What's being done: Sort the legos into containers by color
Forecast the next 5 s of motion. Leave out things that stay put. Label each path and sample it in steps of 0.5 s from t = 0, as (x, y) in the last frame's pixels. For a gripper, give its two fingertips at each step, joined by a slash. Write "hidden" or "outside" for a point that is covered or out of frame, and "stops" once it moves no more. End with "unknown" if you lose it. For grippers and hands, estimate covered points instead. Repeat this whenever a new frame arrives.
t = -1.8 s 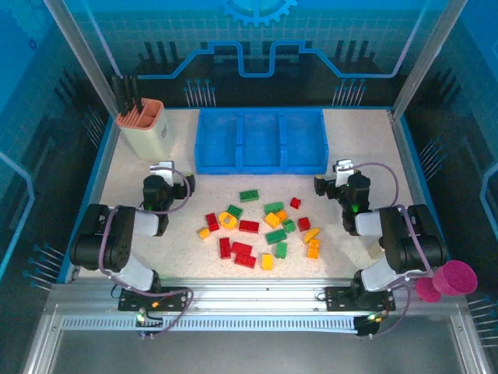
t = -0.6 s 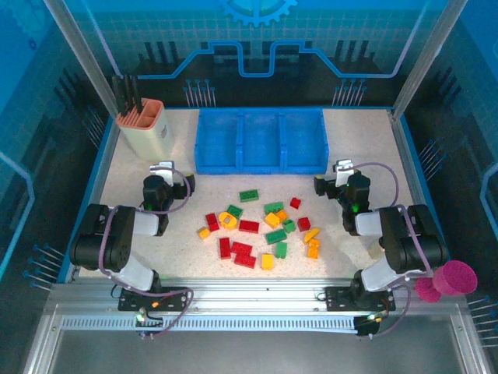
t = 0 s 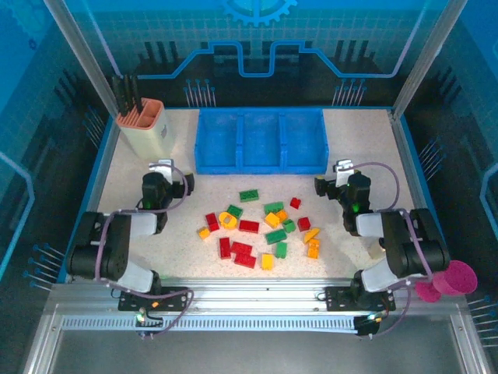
long green brick: (249, 196) (249, 196) (249, 196) (252, 192) (267, 177) (281, 161) (290, 153) (296, 150) (300, 148) stops
robot's left gripper: (161, 174)/(187, 174) (155, 126)/(184, 125) (158, 165)/(186, 167) (162, 173)/(191, 177) (165, 175)/(194, 180) (165, 173)/(194, 179) (167, 171)/(195, 177) (168, 172)/(197, 178) (166, 169)/(195, 175) (162, 169)/(191, 176) (165, 174)/(194, 181)
robot's right gripper: (320, 176)/(345, 172) (270, 171)/(289, 147) (241, 199)/(242, 177) (248, 208)/(246, 190) (250, 206)/(248, 198) (267, 183)/(268, 178) (299, 147)/(304, 143) (295, 144)/(302, 138) (295, 148)/(305, 139) (291, 189)/(306, 176) (292, 205)/(307, 192)

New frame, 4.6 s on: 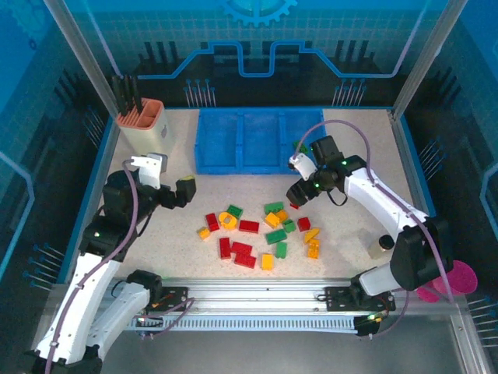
small red brick: (295, 203) hidden hidden hidden hidden hidden hidden hidden (261, 156) stops
robot's left gripper: (162, 170)/(192, 177) (165, 174)/(194, 181) (165, 175)/(194, 180) (158, 175)/(188, 178) (159, 176)/(189, 179) stops
robot's right gripper: (291, 196)/(306, 183) (293, 207)/(307, 194) (293, 207)/(303, 197) (292, 205)/(297, 201) (281, 173)/(285, 169) (259, 154)/(263, 149) (256, 155)/(261, 150) (255, 160)/(263, 152) (266, 193)/(269, 179) (276, 211)/(276, 196) (277, 212)/(277, 199)

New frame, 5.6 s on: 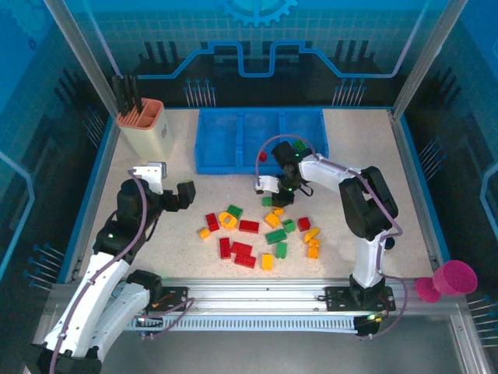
long green brick: (272, 201) (281, 184) (302, 148) (303, 130) stops
robot's right gripper: (274, 205)/(274, 201) (284, 186)/(284, 182) (311, 150)/(313, 147) (302, 127)/(304, 124) (301, 135)/(303, 132) (302, 137)/(310, 127) (296, 144)/(312, 132) (295, 237)/(313, 235) (277, 253)/(296, 254) (273, 253)/(287, 255) (292, 242)/(300, 243)

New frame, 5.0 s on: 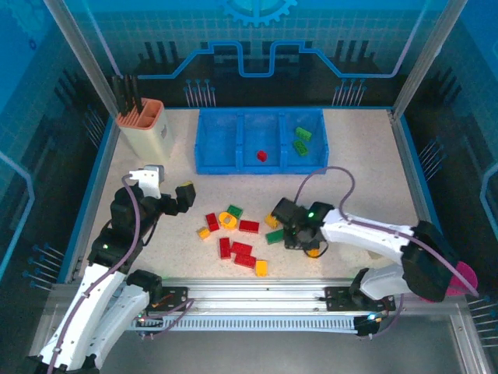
robot's left gripper: (161, 180)/(190, 183) (166, 181)/(195, 184) (184, 193)/(208, 195) (213, 248)/(238, 252) (237, 261)/(261, 264) (246, 265)/(269, 267) (250, 272)/(272, 272) (261, 270)/(275, 271) (265, 259)/(274, 260) (230, 159)/(239, 159) (216, 139)/(224, 138)
robot's right gripper: (292, 243)/(299, 243) (308, 168)/(316, 168) (294, 144)/(300, 143) (301, 146)/(309, 144) (297, 144)/(309, 141) (295, 137)/(307, 134) (294, 136)/(306, 133) (295, 137)/(307, 134) (306, 158)/(321, 155) (313, 189)/(329, 187) (314, 193)/(330, 191)

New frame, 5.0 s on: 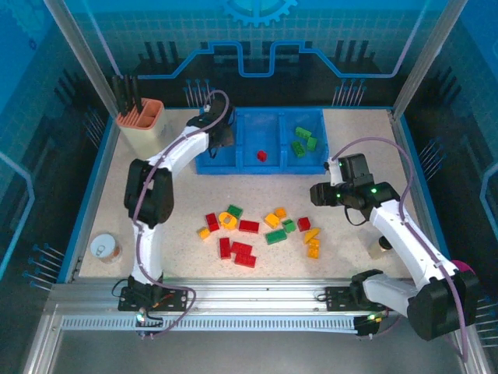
robot's left gripper: (216, 140)/(224, 139) (220, 143)/(228, 142) (217, 146)/(229, 144) (206, 134)/(218, 132) (181, 194)/(197, 192) (183, 232)/(203, 232) (194, 226)/(213, 230) (193, 232)/(211, 236) (198, 234)/(213, 236) (202, 231)/(212, 233) (208, 196)/(219, 197)
robot's right gripper: (314, 193)/(330, 191) (315, 197)/(332, 195) (315, 198)/(331, 196) (314, 202)/(330, 200) (313, 203)/(329, 201) (312, 205)/(328, 202) stops

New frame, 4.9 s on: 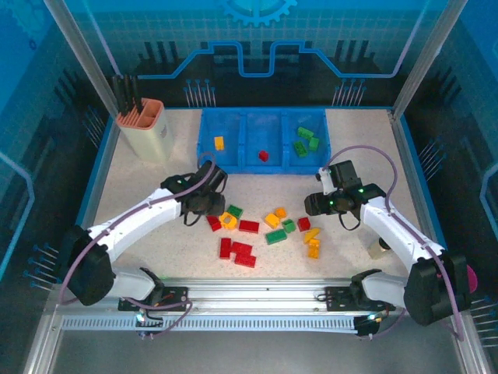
robot's left gripper: (207, 206)/(218, 207) (215, 163)/(225, 163) (219, 148)/(229, 148) (217, 147)/(231, 146) (209, 146)/(226, 148) (204, 198)/(222, 207) (213, 211)/(231, 221) (216, 214)/(234, 226) (220, 214)/(237, 225) (222, 216)/(235, 225) (221, 190)/(236, 196)

